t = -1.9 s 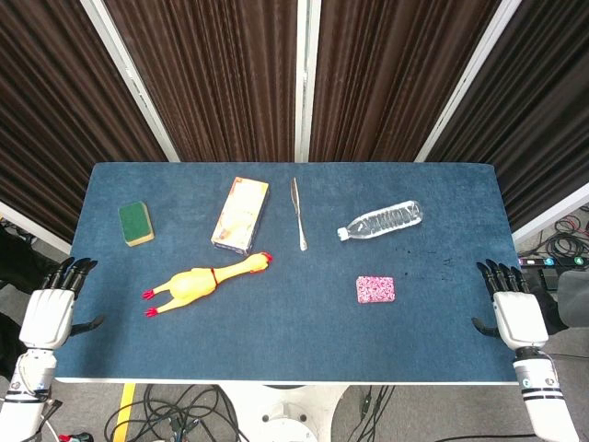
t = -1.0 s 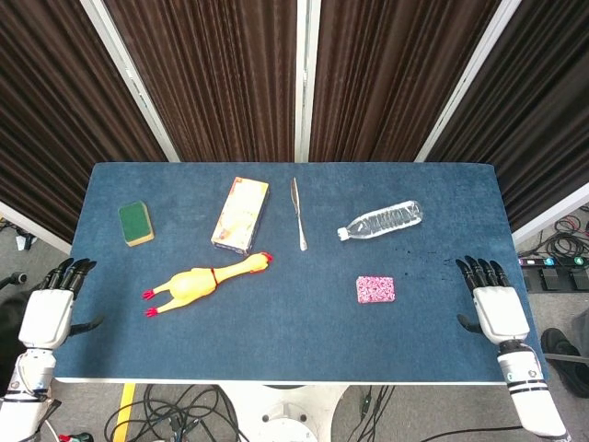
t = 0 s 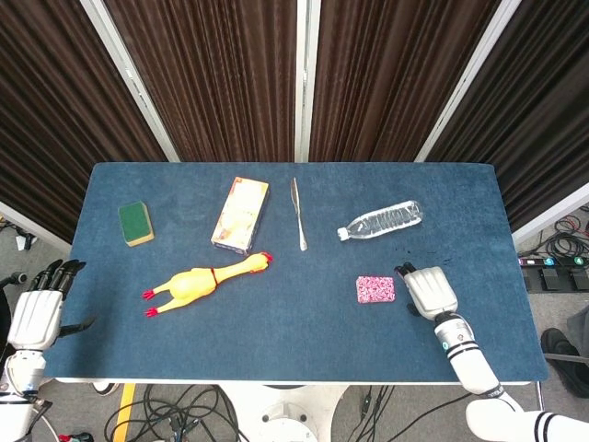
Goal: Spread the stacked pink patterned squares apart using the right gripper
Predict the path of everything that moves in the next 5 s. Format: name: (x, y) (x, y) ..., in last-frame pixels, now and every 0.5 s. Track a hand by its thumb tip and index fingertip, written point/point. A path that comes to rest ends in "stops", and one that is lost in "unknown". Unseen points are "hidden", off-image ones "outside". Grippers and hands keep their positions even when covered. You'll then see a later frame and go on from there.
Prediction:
pink patterned cards: (375, 289) (375, 289) (375, 289) (375, 289) (375, 289) (375, 289) (375, 289) (375, 289) (375, 289) (373, 285) (352, 286)
left robot hand: (94, 320)/(86, 263) (91, 318)/(80, 263) (88, 318)/(77, 263) (86, 318)/(73, 263) stops
right robot hand: (408, 305)/(396, 268) (393, 303)/(379, 265) (385, 303)/(370, 267) (382, 303)/(368, 269) (380, 303)/(366, 269) (379, 302)/(366, 270) (378, 302)/(365, 270) (377, 302)/(365, 270) (377, 302)/(365, 270) (376, 298)/(364, 266) (357, 298)/(341, 269)

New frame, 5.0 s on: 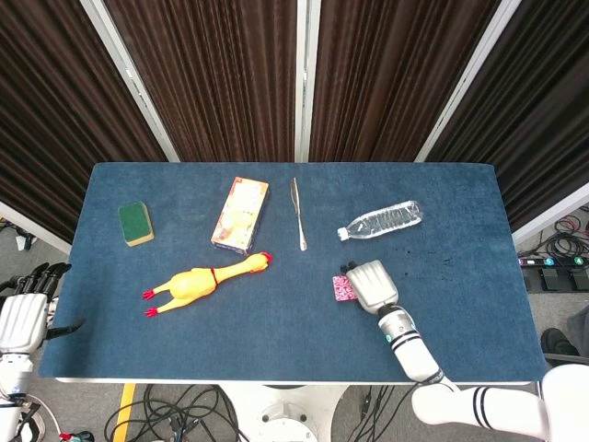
pink patterned cards: (352, 286) (335, 291) (329, 293) stops
left robot hand: (84, 320)/(71, 265) (77, 320)/(64, 265) (73, 320)/(58, 266) (70, 321)/(55, 266) (72, 321)/(56, 268) stops
right robot hand: (357, 298)/(341, 269) (340, 303)/(324, 274) (334, 305)/(317, 276) (334, 304)/(315, 272) (353, 298)/(335, 260) (381, 301)/(363, 264) (383, 303)/(365, 267) (379, 304)/(362, 271) stops

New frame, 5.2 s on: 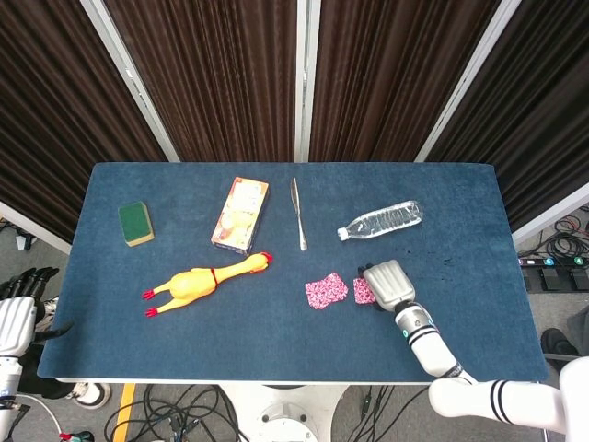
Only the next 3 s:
pink patterned cards: (372, 290) (368, 320) (363, 326) stops
right robot hand: (375, 303)/(359, 271) (372, 333)/(355, 302) (366, 340)/(348, 308) (369, 340)/(348, 306) (387, 323)/(370, 284) (441, 298)/(440, 249) (488, 294)/(497, 237)

